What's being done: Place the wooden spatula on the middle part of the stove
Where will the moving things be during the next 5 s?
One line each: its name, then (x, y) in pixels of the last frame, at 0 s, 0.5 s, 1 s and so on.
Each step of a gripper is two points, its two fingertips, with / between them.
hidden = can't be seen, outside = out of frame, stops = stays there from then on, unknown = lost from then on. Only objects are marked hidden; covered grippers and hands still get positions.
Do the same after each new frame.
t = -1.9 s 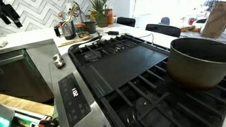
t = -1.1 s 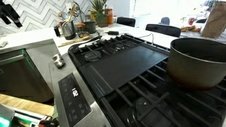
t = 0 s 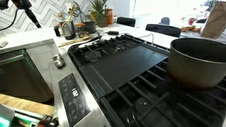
gripper: (40, 28)/(37, 24) (52, 32)/(49, 28) (55, 35)/(53, 31) (57, 37)/(54, 33) (61, 40)/(60, 37) (63, 43)/(62, 41) (64, 43)/(63, 41) (64, 44)/(63, 41) (65, 44)/(64, 42) stops

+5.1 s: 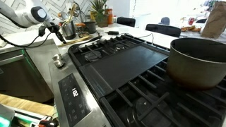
wooden spatula: (77, 40) (78, 38) (78, 36) (79, 34) (80, 31) (81, 29) (81, 27) (86, 30) (92, 34) (99, 40) (106, 50)
gripper: (66, 44)/(65, 42) (66, 43)/(65, 42) (66, 39)/(66, 38) (67, 37)/(66, 36) (66, 36)/(65, 35) (65, 34)/(65, 33) (67, 33)/(66, 32) (68, 32)/(68, 30) (75, 34)/(74, 33) (79, 46)/(78, 45) (81, 57)/(81, 55)

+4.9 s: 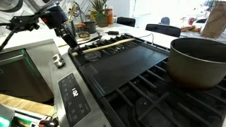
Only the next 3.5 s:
wooden spatula: (105, 46) (109, 60) (111, 67) (111, 71) stops
gripper: (81, 53)/(81, 52) (81, 67)/(82, 65) (82, 71)/(83, 69) (83, 74)/(84, 72) (82, 75)/(85, 70) (80, 67)/(83, 60) (71, 53)/(72, 45) (50, 38)/(50, 30)

